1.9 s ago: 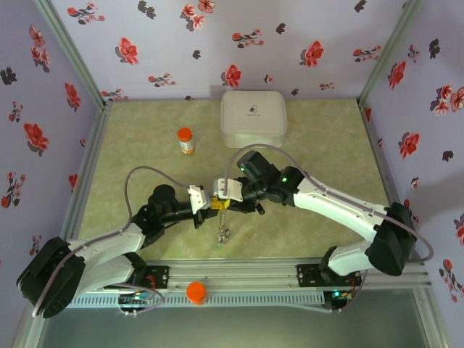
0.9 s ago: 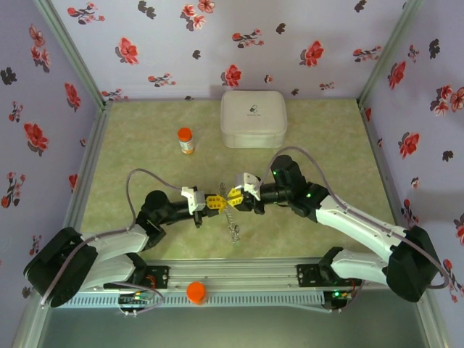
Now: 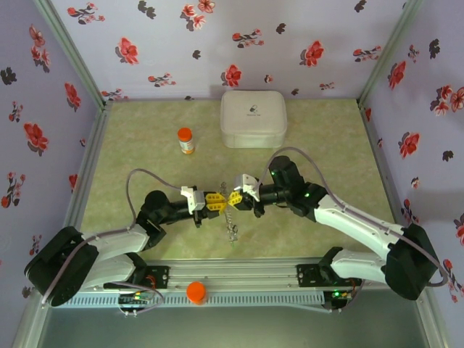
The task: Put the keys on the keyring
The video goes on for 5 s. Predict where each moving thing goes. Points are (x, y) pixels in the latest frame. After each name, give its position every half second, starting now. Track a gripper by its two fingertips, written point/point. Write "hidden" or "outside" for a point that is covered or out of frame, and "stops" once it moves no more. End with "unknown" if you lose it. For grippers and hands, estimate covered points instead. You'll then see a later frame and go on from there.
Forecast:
robot's right gripper: (229, 202)/(229, 202) (230, 205)/(230, 204) (230, 206)/(230, 206) (230, 206)/(230, 206) (233, 212)/(233, 205) (231, 206)/(231, 204) (231, 206)/(231, 206) (231, 206)/(231, 206) (239, 201)/(242, 191) (257, 191)/(268, 189) (260, 196)/(270, 200)

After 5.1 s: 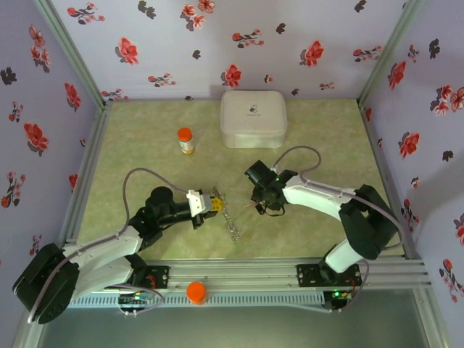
large metal keyring with small rings: (225, 212) (224, 212) (224, 212) (223, 213) (222, 213) (223, 214) (224, 216) (225, 217) (226, 218) (228, 216) (240, 216)
key with black tag: (256, 207) (255, 207) (255, 207) (251, 206) (246, 206) (246, 207) (246, 207) hidden hidden hidden hidden
robot's left gripper: (224, 205)/(224, 205) (223, 206)/(223, 206) (223, 206)/(223, 206) (223, 206)/(223, 206) (220, 207)/(220, 207) (220, 207)/(220, 207) (223, 209)/(223, 209) (224, 212)/(224, 212) (225, 212)/(225, 212) (225, 204)/(227, 218) (207, 184)/(216, 200)
robot's right gripper: (259, 197)/(268, 201) (258, 200)/(263, 203) (258, 201)/(261, 203) (259, 202)/(259, 202) (247, 201)/(247, 201) (243, 190)/(252, 192) (237, 195)/(241, 187) (229, 213)/(229, 205) (227, 213)/(227, 210) (228, 210)/(228, 210) (245, 206)/(245, 206)

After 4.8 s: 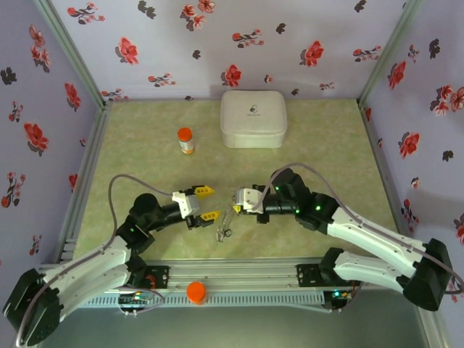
large metal keyring with small rings: (229, 215) (256, 219) (276, 220) (275, 221) (275, 221) (273, 221) (273, 221) (265, 221) (256, 221) (247, 221) (240, 221)
key with black tag: hidden (246, 207) (246, 207) (246, 207) (246, 207) (246, 207) (246, 207) (227, 196) (230, 201) (233, 206) (235, 210)
key with blue tag: hidden hidden (277, 201) (271, 200) (274, 202) (278, 202) (277, 202) (263, 203) hidden hidden hidden
robot's left gripper: (216, 193)/(221, 210) (202, 177)/(214, 185) (229, 187)/(240, 188) (239, 196)/(248, 196) (240, 201)/(246, 202) (242, 202)/(245, 203) (244, 203)/(244, 203) (228, 195)/(228, 195) (222, 195)/(222, 195) (231, 206)/(231, 206) (234, 211)/(234, 211)
robot's right gripper: (235, 206)/(235, 205) (264, 209)/(264, 208) (280, 214)/(280, 213) (280, 213)/(280, 213) (280, 213)/(280, 213) (279, 213)/(279, 213) (279, 213)/(279, 213) (269, 214)/(269, 213) (257, 214)/(257, 214) (246, 214)/(246, 213) (243, 214)/(243, 214)

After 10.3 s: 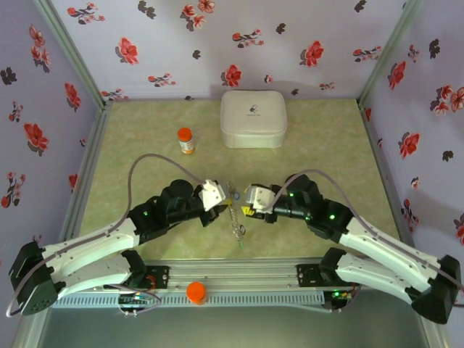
large metal keyring with small rings: (233, 210) (219, 189) (220, 191) (218, 192) (217, 194) (217, 196) (219, 197) stops
key with blue tag: (236, 195) (211, 195) (200, 204) (201, 206) (202, 209) hidden hidden hidden hidden hidden hidden
robot's left gripper: (230, 199)/(230, 199) (217, 181)/(217, 181) (218, 186)/(218, 186) (220, 190)/(220, 190) (220, 191)/(220, 191) (220, 192)/(220, 192) (217, 193)/(217, 193) (221, 195)/(221, 195) stops
robot's right gripper: (243, 206)/(246, 193) (227, 214)/(228, 206) (223, 210)/(230, 198) (218, 203)/(226, 192) (220, 198)/(221, 196) (222, 199)/(222, 199) (229, 206)/(234, 197) (226, 206)/(230, 197) (225, 199)/(226, 197) (224, 202)/(225, 200) (224, 201)/(227, 196)

